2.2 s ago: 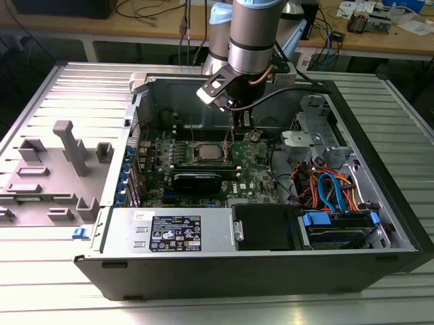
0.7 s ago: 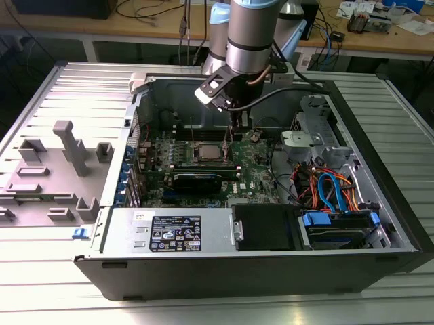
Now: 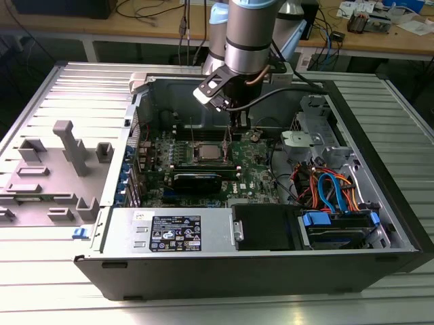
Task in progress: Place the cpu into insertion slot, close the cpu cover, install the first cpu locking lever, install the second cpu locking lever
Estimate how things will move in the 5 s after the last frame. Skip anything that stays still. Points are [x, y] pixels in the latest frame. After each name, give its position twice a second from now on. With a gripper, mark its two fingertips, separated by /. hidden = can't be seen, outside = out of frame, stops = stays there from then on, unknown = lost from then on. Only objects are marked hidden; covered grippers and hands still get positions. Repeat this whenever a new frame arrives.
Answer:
metal CPU cover: [227, 141] [223, 142] [217, 145] [210, 150] stops
gripper: [235, 140]/[235, 139] [233, 140]/[233, 139] [232, 140]/[232, 140] [230, 140]/[230, 140] [227, 140]/[227, 140] [225, 141]/[225, 141] [225, 141]/[224, 141] [224, 141]/[224, 141] [224, 141]/[224, 141] stops

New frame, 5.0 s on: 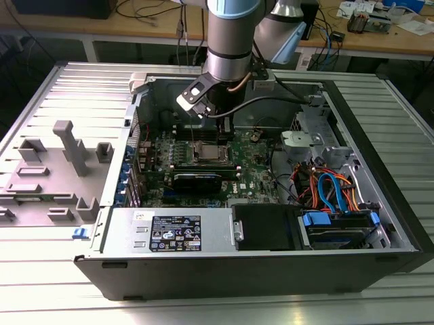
metal CPU locking lever: [219, 135] [218, 136] [217, 137] [215, 137] [213, 138] [213, 138] [213, 139] stops
gripper: [222, 144]/[222, 144] [219, 145]/[219, 145] [216, 145]/[216, 145] [212, 145]/[212, 145] [210, 145]/[210, 145] [209, 146]/[209, 145] [209, 146]/[209, 146] [209, 146]/[209, 146] [208, 146]/[208, 146] [204, 147]/[204, 147] [202, 150]/[202, 150]

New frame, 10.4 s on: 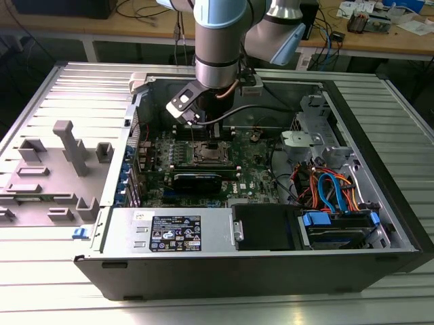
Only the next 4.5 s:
gripper: [212, 148]/[212, 148] [213, 147]/[213, 147] [213, 144]/[213, 144] [213, 140]/[213, 140] [213, 136]/[213, 136] stops

